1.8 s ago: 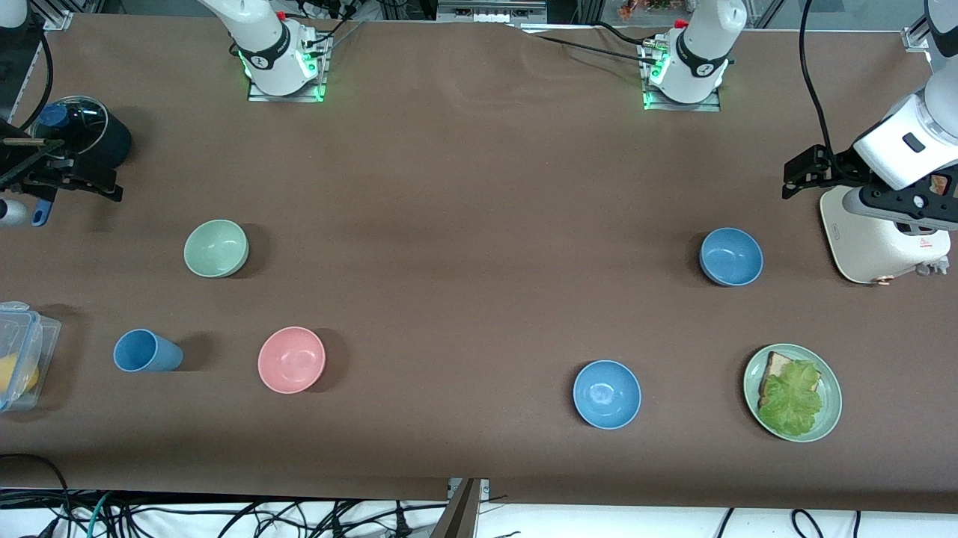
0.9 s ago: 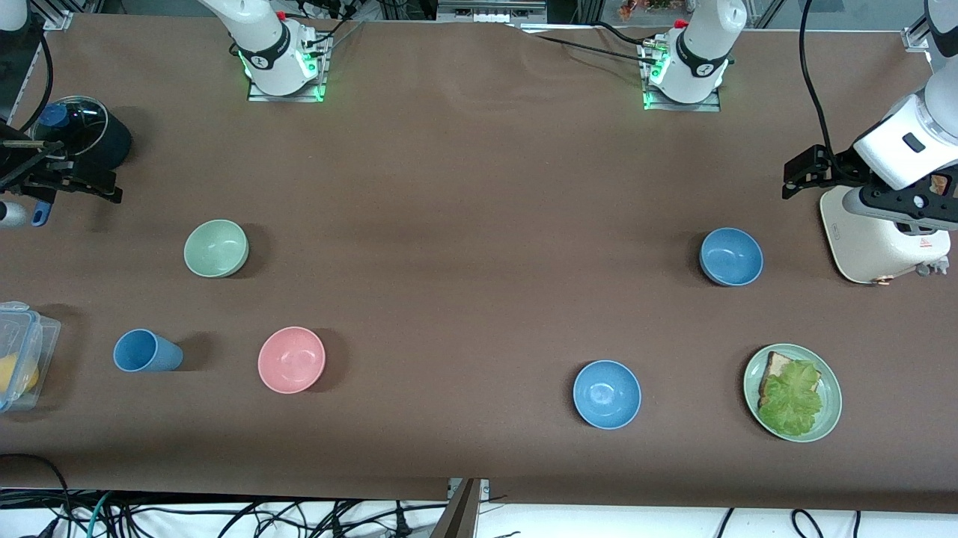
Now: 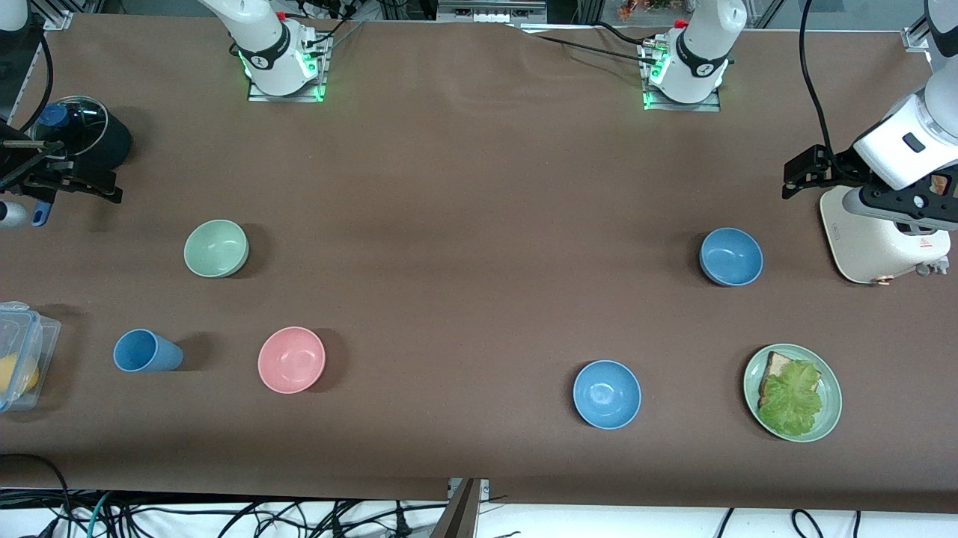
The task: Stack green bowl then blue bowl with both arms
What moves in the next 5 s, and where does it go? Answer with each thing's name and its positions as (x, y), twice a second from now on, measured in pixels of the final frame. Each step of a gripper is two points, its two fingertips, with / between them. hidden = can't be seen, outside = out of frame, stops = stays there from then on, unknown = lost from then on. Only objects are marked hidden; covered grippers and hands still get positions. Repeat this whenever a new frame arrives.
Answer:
robot's right gripper: (55, 197)/(116, 197) (55, 197)/(116, 197) (54, 197)/(115, 197) (48, 197)/(109, 197) (17, 198)/(74, 205) (48, 210)/(99, 213) (103, 230)/(143, 232) (138, 230)/(172, 233) (148, 234)/(180, 236) (161, 241)/(191, 242) (163, 245)/(193, 247)

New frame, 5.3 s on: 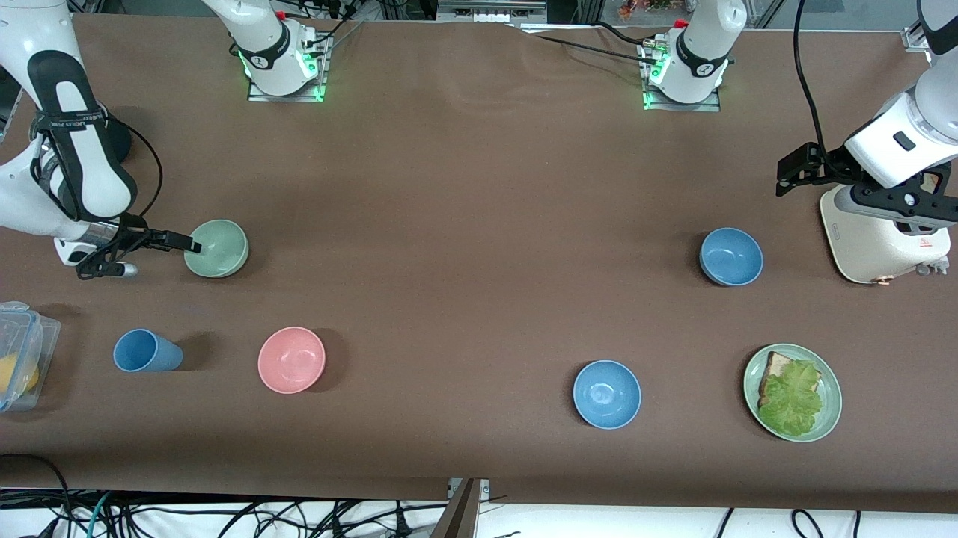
green bowl: (216, 248) (215, 250) (210, 258) (226, 277) (301, 285) (391, 267) (457, 248) (493, 241) (527, 235) stops
robot's right gripper: (170, 247)/(198, 248) (187, 251)/(197, 251) (190, 257)/(191, 257) (196, 279)/(198, 279) (272, 282)/(273, 282) (370, 260)/(372, 260) (438, 240)/(440, 240) (480, 229)/(482, 230) (499, 226)/(501, 227) (499, 226)/(508, 229) (485, 232)/(515, 241)

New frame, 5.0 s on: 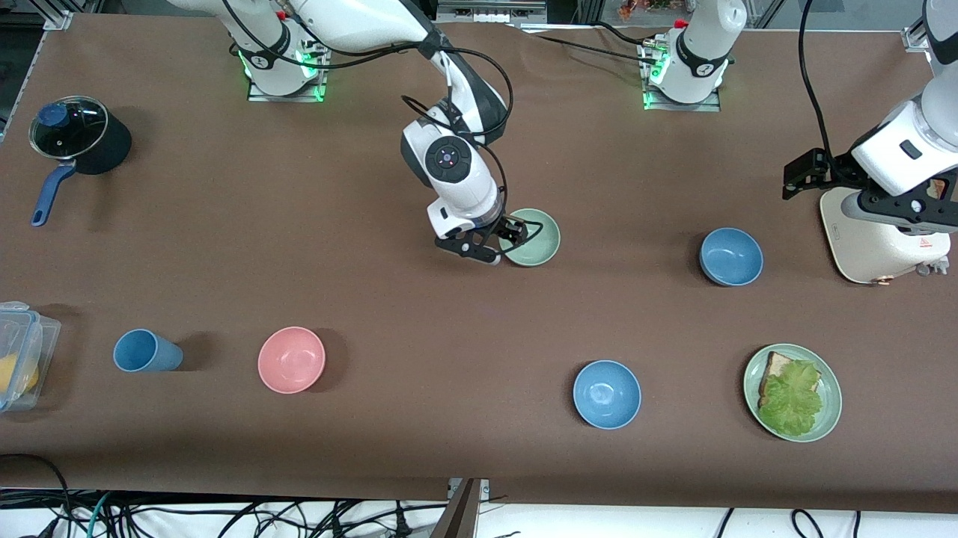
blue bowl: (730, 257) (730, 257) (730, 257) (730, 257) (730, 257) (730, 257) (730, 257) (730, 259) (730, 259) (724, 256) (688, 252)
robot's left gripper: (787, 194)/(846, 205) (772, 224)/(825, 231) (775, 236)/(820, 239) (760, 247)/(804, 249) (745, 267)/(784, 267) (747, 267)/(775, 267) (748, 266)/(768, 266) (749, 265)/(762, 265) (753, 261)/(755, 261) (761, 254)/(763, 254) (718, 254)/(720, 254)
robot's right gripper: (485, 233)/(515, 241) (414, 260)/(458, 260) (298, 295)/(345, 291) (210, 293)/(257, 294) (121, 255)/(170, 257) (51, 225)/(109, 228) (47, 218)/(106, 221) stops

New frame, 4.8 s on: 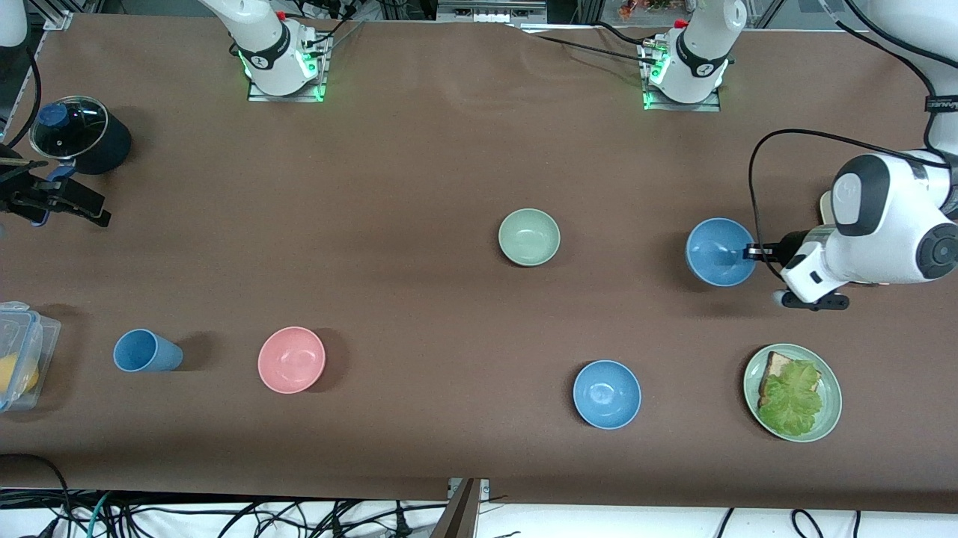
blue bowl: (720, 253) (647, 251) (551, 248) (534, 231) (536, 226) (533, 231) stops
robot's left gripper: (745, 253)/(747, 254) (670, 253)/(672, 253) (574, 250)/(575, 250) (553, 234)/(555, 234) (561, 228)/(563, 229) (560, 233)/(562, 233) (551, 231)/(564, 233) (550, 235)/(588, 242) (631, 242)/(673, 246) (749, 193)/(802, 192) (813, 169)/(872, 162)

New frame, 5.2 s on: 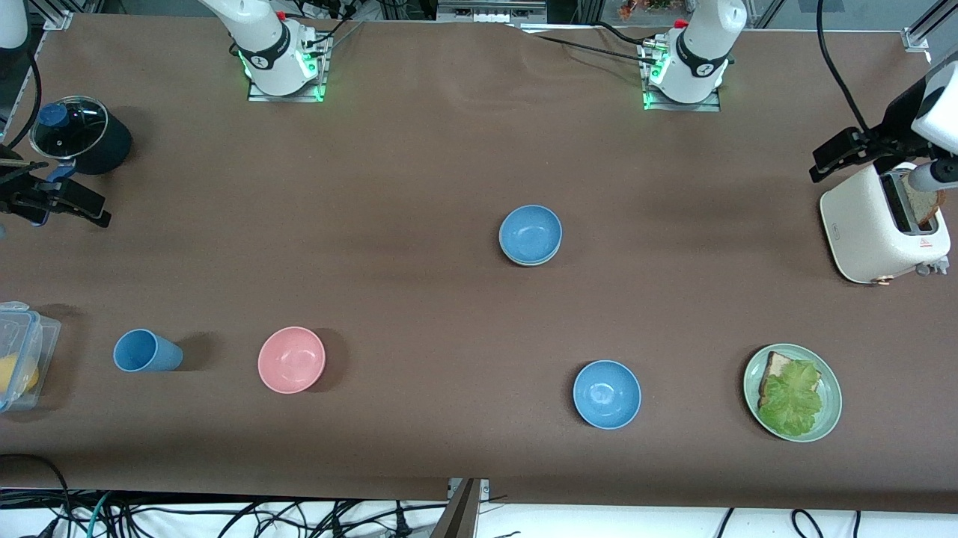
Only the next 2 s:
robot's left gripper: (814, 177)/(872, 169) (810, 197)/(868, 189) stops

